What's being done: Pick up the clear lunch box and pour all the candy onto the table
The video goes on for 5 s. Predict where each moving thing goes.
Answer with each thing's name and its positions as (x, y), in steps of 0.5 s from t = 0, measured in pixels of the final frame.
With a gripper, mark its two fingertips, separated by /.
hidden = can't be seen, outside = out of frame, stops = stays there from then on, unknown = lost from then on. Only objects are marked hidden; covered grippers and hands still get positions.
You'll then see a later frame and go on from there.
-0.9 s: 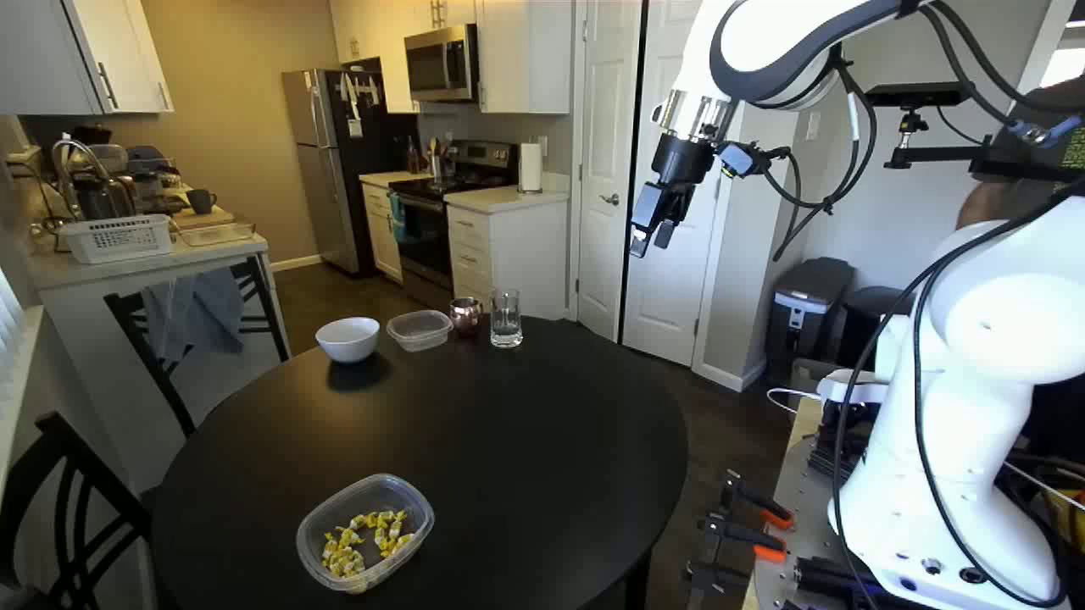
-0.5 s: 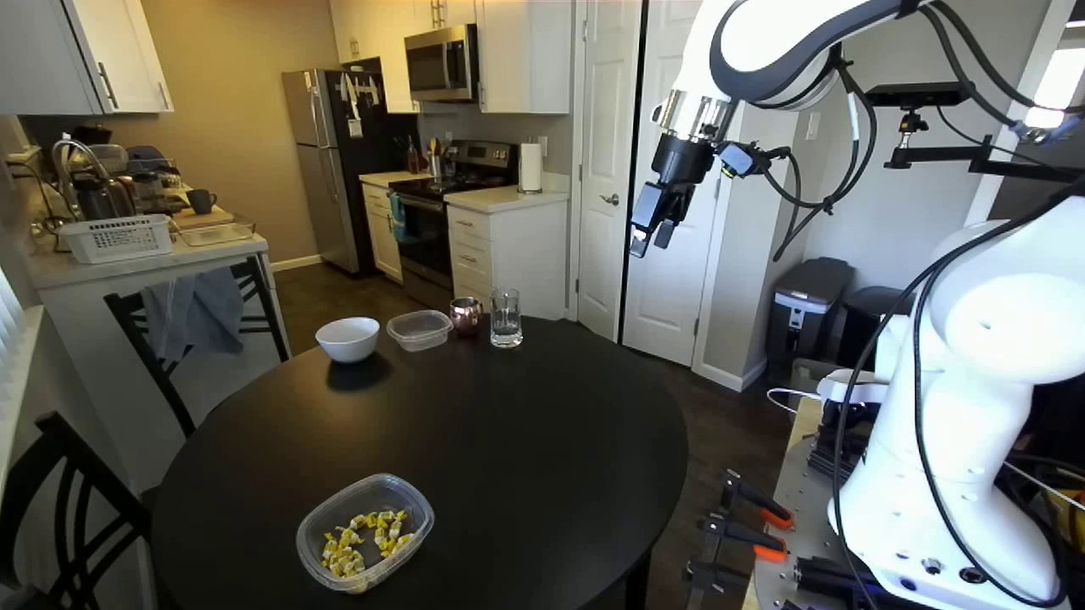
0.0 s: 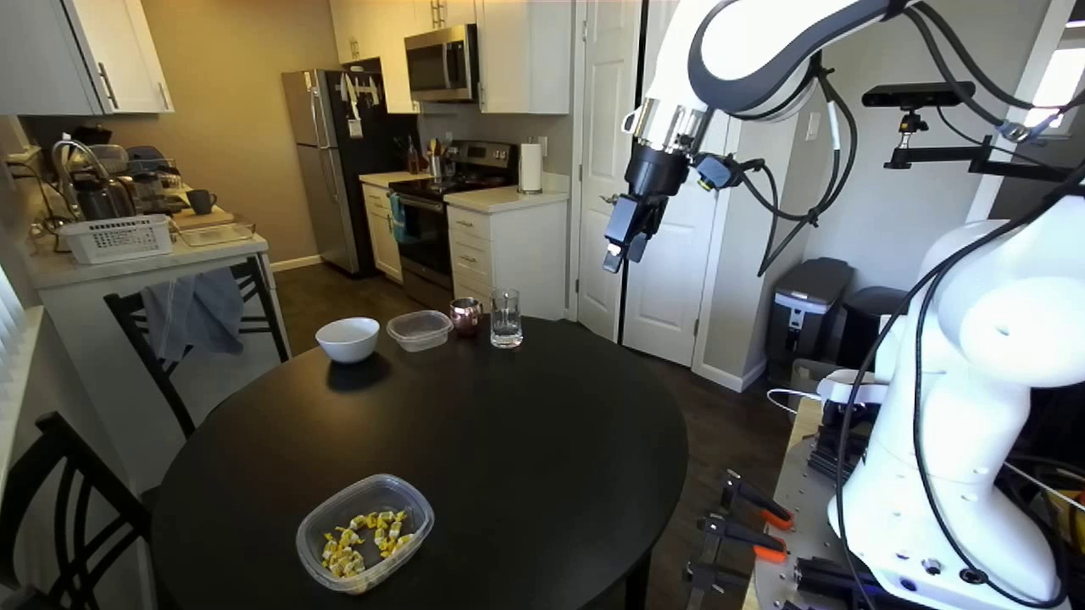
gripper: (631, 262)/(610, 272) (563, 300)/(538, 316) (528, 336)/(496, 353) (521, 339)/(488, 355) (497, 351)/(463, 369) (451, 399)/(408, 423) (442, 410)/(397, 435) (442, 410)/(397, 435) (442, 410)/(397, 435) (437, 410)/(392, 435) (443, 430)/(401, 455)

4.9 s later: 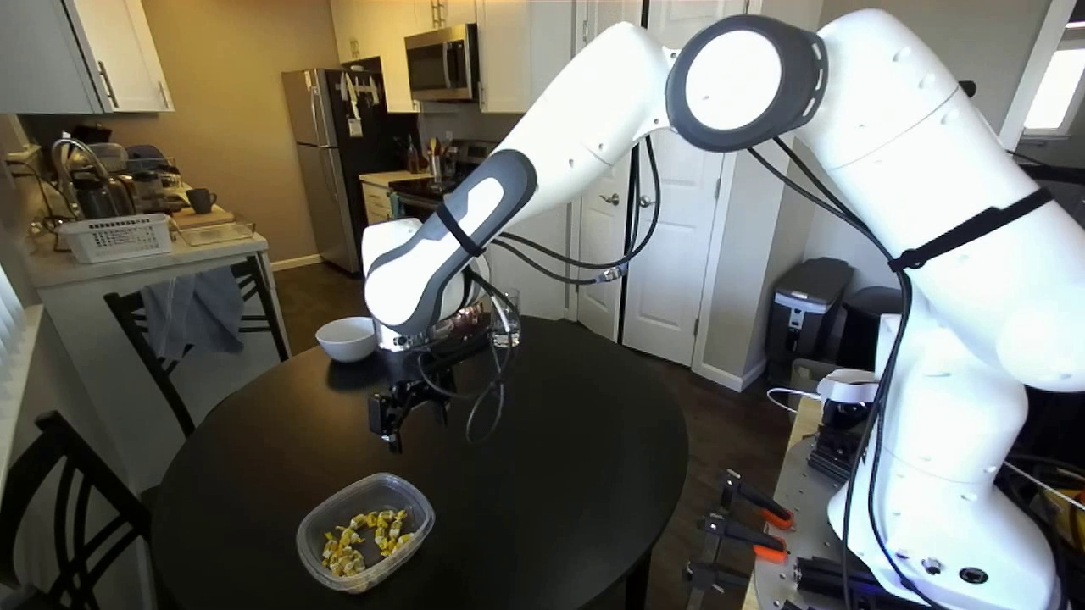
clear plastic lunch box: (364, 532) (364, 532) (364, 532) (364, 532) (364, 532) (364, 532) (368, 530) (374, 521) (370, 510) (384, 462) (398, 413)
yellow wrapped candies: (364, 542) (364, 542) (364, 542) (364, 542) (364, 542) (364, 542) (368, 541) (374, 531) (371, 520) (387, 472) (403, 423)
gripper: (441, 425)/(399, 450) (437, 459)/(398, 492) (445, 449)/(407, 480) (444, 447)/(407, 477) (437, 459)/(397, 491) (437, 465)/(398, 497) (434, 477)/(409, 497) (420, 482)/(415, 486) (414, 469)/(410, 472) (401, 414)/(399, 419) (408, 369)/(407, 373)

